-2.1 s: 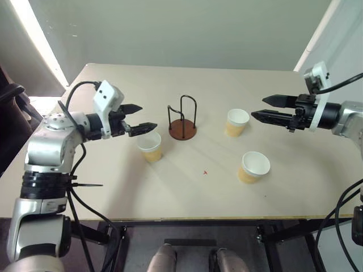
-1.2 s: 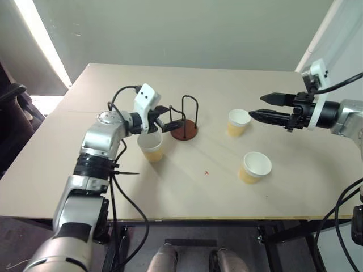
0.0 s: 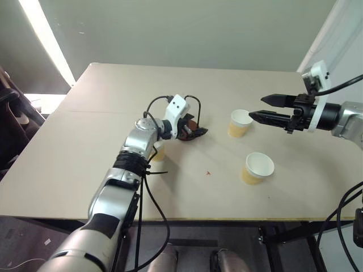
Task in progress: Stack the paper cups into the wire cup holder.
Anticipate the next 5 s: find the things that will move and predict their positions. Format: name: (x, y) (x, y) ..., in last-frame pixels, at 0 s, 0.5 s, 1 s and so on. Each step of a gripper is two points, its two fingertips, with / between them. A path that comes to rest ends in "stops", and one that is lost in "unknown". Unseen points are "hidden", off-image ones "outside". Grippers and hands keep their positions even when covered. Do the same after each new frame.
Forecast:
wire cup holder with wooden base: (184, 121) (189, 129) (196, 140) (199, 158) (201, 170) (202, 169) (202, 169) (199, 169) (197, 169) stops
yellow and white paper cup: (241, 123) (241, 123) (241, 123) (241, 123) (241, 123) (241, 123) (240, 123) (237, 122) (234, 121) stops
yellow and white paper cup: (154, 147) (154, 147) (154, 147) (154, 147) (154, 147) (154, 147) (153, 147) (149, 149) (145, 150) stops
left gripper: (195, 117)/(208, 130) (199, 126)/(207, 134) (206, 139)/(208, 142) (209, 156)/(208, 163) (210, 168)/(205, 182) (206, 163)/(196, 188) (184, 161)/(174, 186) (171, 124)/(167, 154) (153, 108)/(153, 138) stops
right gripper: (260, 99)/(248, 114) (262, 110)/(252, 127) (263, 123)/(256, 142) (264, 128)/(259, 151) (264, 128)/(259, 151) (261, 129)/(256, 152) (255, 129)/(252, 152) (251, 115)/(248, 140) (241, 110)/(238, 135) (233, 116)/(232, 138) (232, 120)/(232, 134)

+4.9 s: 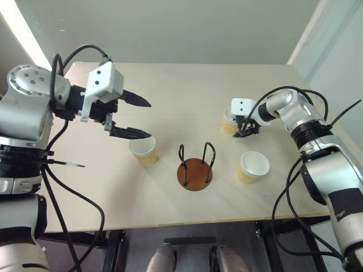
yellow and white paper cup: (234, 121) (231, 121) (205, 101) (200, 121) (198, 138) (195, 163) stops
yellow and white paper cup: (143, 150) (143, 150) (143, 150) (143, 150) (143, 150) (143, 150) (143, 150) (143, 150) (143, 150) (143, 149) (148, 136)
left gripper: (151, 107)/(151, 135) (153, 107)/(154, 135) (156, 110)/(155, 139) (157, 110)/(156, 139) (158, 110)/(157, 138) (155, 112)/(154, 140) (142, 122)/(140, 151) (141, 131)/(137, 158) (139, 140)/(134, 166) (143, 143)/(140, 163) (147, 139)/(149, 143)
right gripper: (233, 120)/(233, 136) (231, 122)/(229, 126) (214, 102)/(209, 112) (208, 121)/(204, 130) (205, 138)/(201, 146) (196, 137)/(202, 156) (201, 117)/(209, 150) (205, 118)/(213, 150) (208, 118)/(218, 151) (208, 119)/(218, 152) (213, 120)/(222, 153)

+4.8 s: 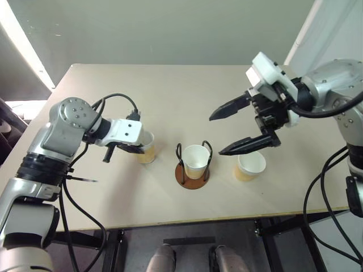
yellow and white paper cup: (143, 147) (155, 121) (184, 114) (198, 131) (197, 141) (197, 146) (198, 161) stops
yellow and white paper cup: (252, 167) (252, 167) (252, 167) (252, 167) (252, 167) (252, 167) (252, 167) (252, 167) (252, 167) (243, 156) (229, 139)
left gripper: (143, 148)/(145, 152) (153, 125)/(155, 130) (179, 116)/(182, 124) (192, 133)/(194, 140) (191, 143)/(192, 151) (190, 148)/(191, 156) (201, 152)/(189, 167) (199, 121)/(184, 148) (184, 120)/(174, 149) (174, 119)/(167, 149) (167, 119)/(163, 148)
right gripper: (209, 120)/(218, 153) (218, 121)/(226, 153) (229, 119)/(233, 152) (234, 118)/(236, 151) (235, 117)/(237, 150) (235, 117)/(238, 149) (238, 117)/(240, 149) (247, 143)/(248, 173) (250, 157)/(253, 183) (244, 155)/(246, 176) (233, 141)/(232, 157)

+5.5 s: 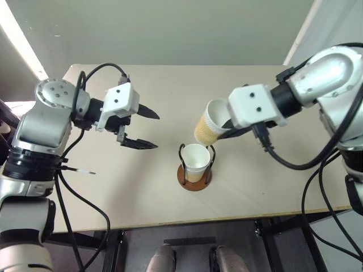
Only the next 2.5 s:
yellow and white paper cup: (215, 122) (205, 137) (199, 149) (195, 157) stops
left gripper: (160, 118)/(158, 147) (160, 119)/(159, 147) (161, 119)/(159, 147) (161, 119)/(159, 147) (155, 115)/(160, 139) (147, 105)/(160, 125)
right gripper: (221, 128)/(217, 138) (206, 138)/(207, 152) (192, 143)/(198, 161) (178, 136)/(189, 162) (227, 105)/(221, 118) (261, 100)/(247, 105)

